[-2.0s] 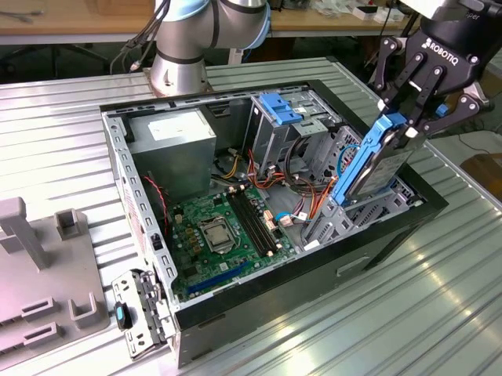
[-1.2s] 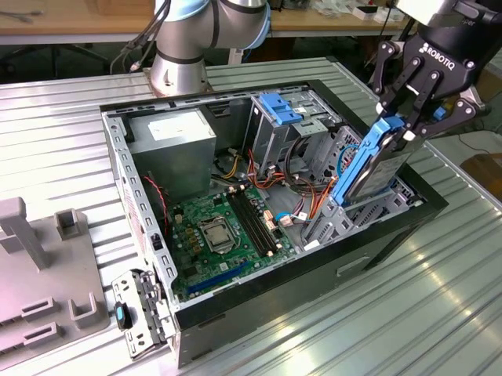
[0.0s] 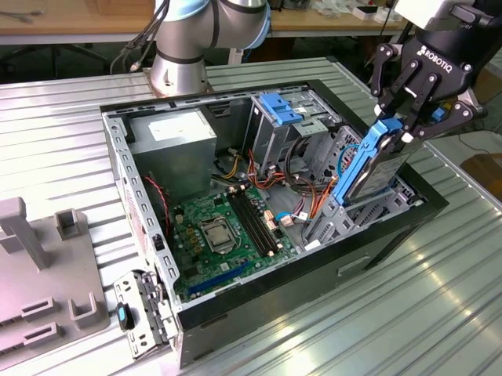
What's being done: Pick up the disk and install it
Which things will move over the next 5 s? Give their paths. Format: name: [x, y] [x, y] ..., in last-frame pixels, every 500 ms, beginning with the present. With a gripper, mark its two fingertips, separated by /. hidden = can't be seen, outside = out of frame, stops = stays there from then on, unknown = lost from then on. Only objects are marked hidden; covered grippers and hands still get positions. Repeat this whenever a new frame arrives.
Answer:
gripper: [380, 133]/[394, 147] [381, 131]/[396, 145] [382, 130]/[396, 144] [382, 130]/[396, 144] [383, 127]/[398, 141] stops

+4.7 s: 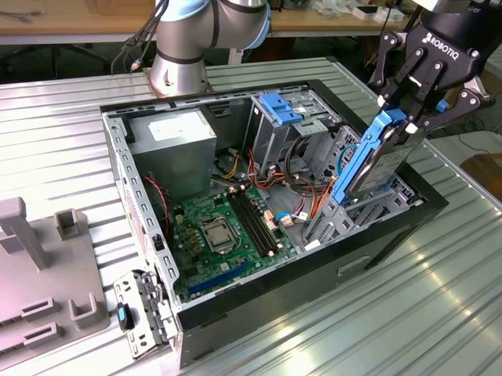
gripper: [383, 125]/[397, 139] [383, 126]/[397, 140] [384, 125]/[399, 139] [386, 124]/[401, 137] [388, 122]/[403, 136] [392, 120]/[407, 133] stops

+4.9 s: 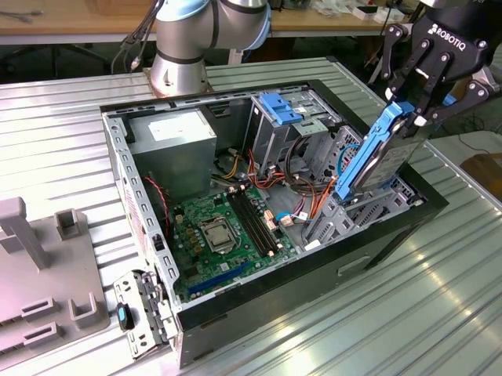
hard disk in blue caddy: [394, 146] [393, 148] [392, 149] [391, 150] [390, 152] [389, 154] [388, 155] stops
gripper: [391, 117]/[407, 131] [390, 118]/[405, 132] [391, 120]/[406, 134] [390, 121]/[405, 135] [388, 123]/[403, 137] [387, 125]/[402, 139] [386, 127]/[400, 141] [384, 130]/[399, 144] stops

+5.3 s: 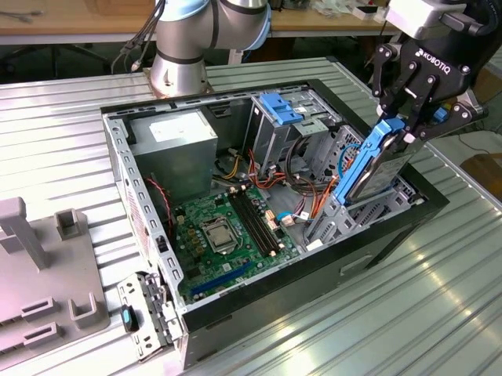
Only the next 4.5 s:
hard disk in blue caddy: [387, 158] [387, 158] [387, 158] [387, 158] [386, 159] [384, 161] [383, 164] [380, 168] [377, 172] [375, 176]
gripper: [383, 132]/[397, 146] [383, 132]/[397, 146] [383, 132]/[397, 146] [383, 132]/[397, 146] [382, 133]/[396, 147] [381, 135]/[395, 149] [379, 138]/[393, 152] [377, 142]/[390, 156] [375, 146]/[388, 160] [372, 150]/[386, 164]

